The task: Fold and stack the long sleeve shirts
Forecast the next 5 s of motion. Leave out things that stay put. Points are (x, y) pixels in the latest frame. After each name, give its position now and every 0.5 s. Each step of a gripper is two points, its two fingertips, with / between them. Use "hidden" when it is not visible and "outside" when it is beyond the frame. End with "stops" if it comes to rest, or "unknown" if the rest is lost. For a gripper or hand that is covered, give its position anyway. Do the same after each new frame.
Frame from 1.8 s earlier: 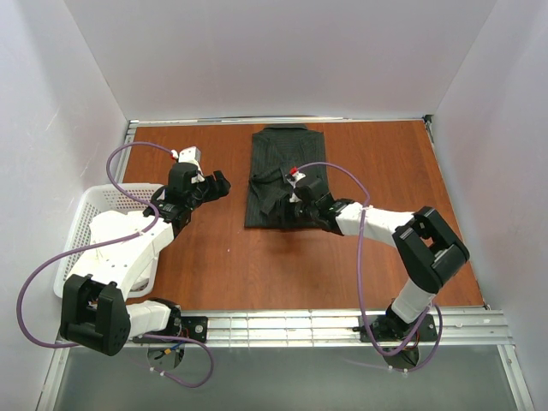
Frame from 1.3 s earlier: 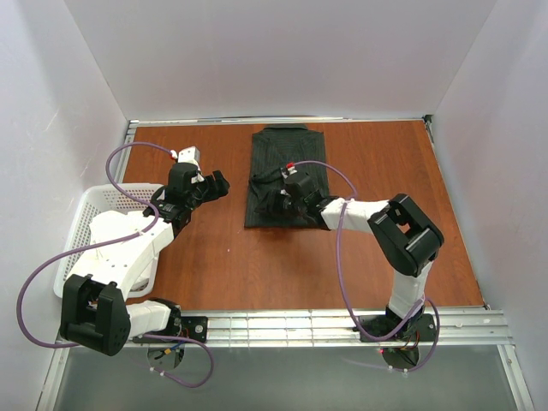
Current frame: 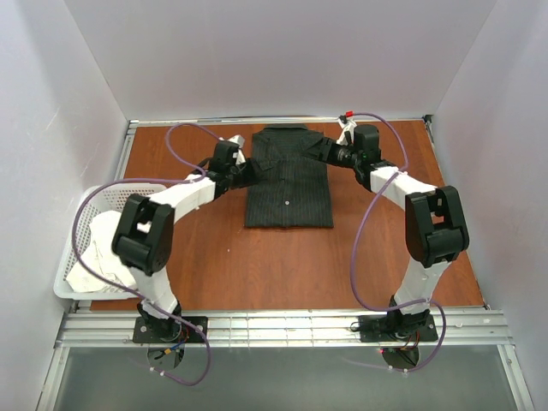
dark pinstriped shirt: (289, 178) (288, 173) (288, 173) (286, 184) (282, 210) (281, 216) stops
left gripper: (261, 168)/(263, 177) (277, 164)/(277, 169) (266, 186)/(267, 191) (256, 213)/(257, 218) (248, 250)/(248, 253) (266, 203)/(266, 206) (252, 201)/(252, 205) (251, 193)/(251, 196) (249, 235)/(249, 239) (244, 248)/(244, 250) (243, 244)/(243, 247)
right gripper: (303, 152)/(304, 155) (310, 164)/(311, 167) (304, 187)/(305, 190) (303, 213)/(304, 217) (309, 246)/(310, 249) (299, 195)/(300, 199) (301, 200)/(301, 204) (290, 195)/(291, 199) (272, 219)/(274, 222) (264, 240)/(266, 243) (260, 251)/(262, 255)

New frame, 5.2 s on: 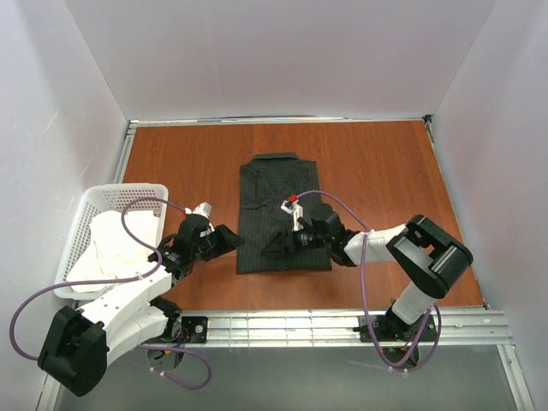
dark pinstriped shirt: (282, 216) (282, 216) (282, 216) (283, 216) (283, 216) (266, 219) (261, 231) (260, 234) stops
left gripper: (244, 240)/(244, 243) (244, 243)/(244, 247) (248, 243)/(248, 247) (253, 215)/(253, 219) (258, 206)/(256, 212) (250, 230)/(246, 237) (279, 238)/(276, 247) (320, 266)/(314, 274) (328, 273)/(323, 281) stops
right gripper: (261, 252)/(263, 255) (262, 271)/(264, 275) (299, 251)/(301, 255) (311, 241)/(312, 244) (314, 257)/(317, 261) (331, 220)/(333, 224) (345, 186)/(341, 200) (353, 210)/(363, 220) (357, 224)/(371, 233) (351, 228)/(364, 240) (339, 228)/(350, 245)

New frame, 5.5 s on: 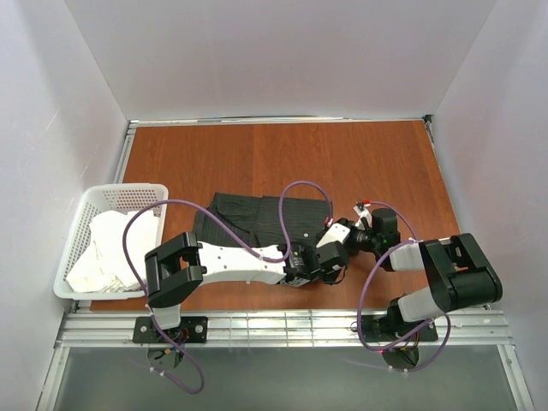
dark pinstriped shirt: (265, 236) (277, 233) (298, 222) (310, 219) (307, 222) (295, 222) (286, 221) (280, 222) stops
left gripper: (329, 273)/(324, 281) (311, 249)/(308, 258) (260, 216)/(264, 227) (247, 230)/(250, 239) (252, 234)/(253, 241) (251, 234)/(253, 242) (250, 236)/(252, 243) (248, 237)/(250, 245) (246, 239)/(247, 246) (244, 239)/(246, 247) (249, 211)/(250, 217)
right gripper: (328, 229)/(336, 250) (331, 228)/(334, 235) (342, 204)/(345, 210) (345, 189)/(349, 198) (330, 187)/(336, 195) (286, 196)/(293, 203) (259, 204)/(266, 210) (252, 214)/(259, 220) (247, 222)/(254, 228) (247, 223)/(255, 228) (278, 196)/(278, 213)

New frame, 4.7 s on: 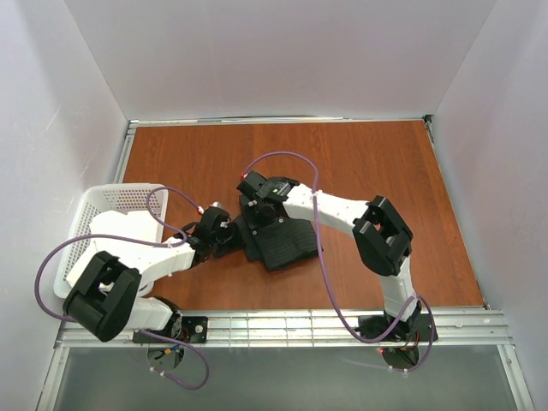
left gripper: (244, 239)/(246, 247) (255, 212)/(254, 218) (265, 212)/(260, 217) (265, 208)/(260, 213) (273, 227)/(271, 232) (270, 248)/(267, 254) (265, 234)/(263, 240) (261, 213)/(259, 218) (257, 191)/(255, 196) stops
right gripper: (249, 223)/(258, 227) (285, 208)/(286, 220) (298, 229)/(301, 234) (303, 236)/(306, 240) (291, 204)/(292, 208) (286, 210)/(287, 214) (284, 202)/(286, 206) (282, 188)/(284, 192) (281, 175)/(283, 178) stops

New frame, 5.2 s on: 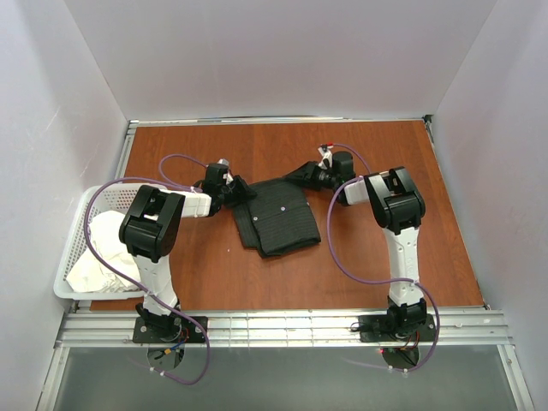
left gripper: (257, 193)/(255, 198) (254, 187)/(253, 191) (275, 230)/(271, 236) (267, 245)/(263, 252) (261, 217)/(259, 222) (262, 210)/(259, 214) (261, 201)/(257, 207) (253, 218)/(250, 225) (249, 231)/(247, 238) (285, 222)/(278, 233) (330, 238)/(317, 256)
right gripper: (283, 176)/(285, 180) (301, 170)/(306, 176) (288, 211)/(290, 215) (290, 233)/(292, 238) (291, 206)/(293, 210) (292, 199)/(294, 203) (290, 216)/(294, 220) (300, 229)/(303, 233) (316, 230)/(319, 234) (330, 221)/(337, 226) (341, 216)/(355, 224)

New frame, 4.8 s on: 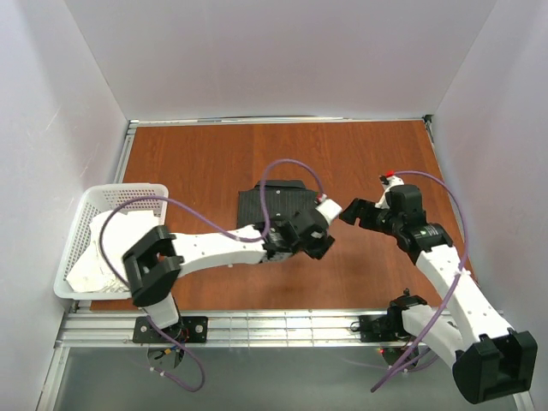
dark pinstriped shirt: (281, 215) (279, 214) (276, 214) (275, 215) (277, 218) (278, 219) (279, 222) (280, 224) (312, 210) (364, 186) (370, 185)
left gripper: (334, 240)/(320, 259) (324, 236)/(312, 251) (314, 233)/(304, 244) (301, 226)/(294, 236) (299, 226)/(292, 236) (299, 228)/(292, 237) (300, 230)/(293, 239) (316, 245)/(309, 255) (299, 235)/(295, 248) (253, 200)/(254, 219) (223, 179)/(228, 201)
right gripper: (339, 216)/(353, 224) (345, 215)/(359, 224) (351, 215)/(365, 224) (343, 214)/(364, 226) (330, 211)/(337, 238) (302, 218)/(315, 235) (298, 225)/(307, 235) (297, 229)/(304, 236) (318, 209)/(324, 214) (351, 173)/(358, 178) (335, 170)/(343, 174)

